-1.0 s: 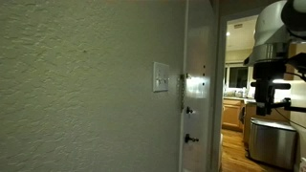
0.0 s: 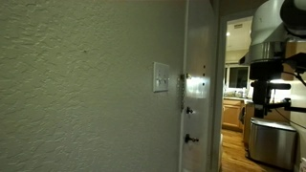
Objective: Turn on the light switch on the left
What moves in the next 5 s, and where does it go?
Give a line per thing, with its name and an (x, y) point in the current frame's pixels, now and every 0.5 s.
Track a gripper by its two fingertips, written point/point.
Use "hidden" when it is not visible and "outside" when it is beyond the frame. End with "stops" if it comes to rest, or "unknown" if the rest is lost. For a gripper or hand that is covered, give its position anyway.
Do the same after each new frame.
gripper: (262, 114)/(258, 117) (248, 113)/(246, 118) (246, 112)/(245, 118) (237, 109)/(234, 114) (214, 103)/(208, 107) (197, 94)/(190, 97) (194, 93)/(187, 95) (192, 92)/(185, 95) (183, 89)/(175, 90) (175, 85)/(166, 86) (171, 83)/(164, 83)

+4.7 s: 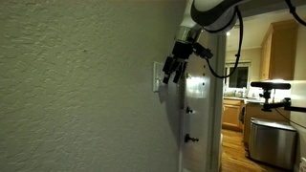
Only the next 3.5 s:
gripper: (174, 83)/(165, 84) (168, 83)/(162, 83) (163, 82)/(158, 82) (162, 82)/(161, 82) (163, 79)/(162, 79) (163, 77)/(162, 77) (172, 80)/(169, 80) (190, 87)/(183, 87)

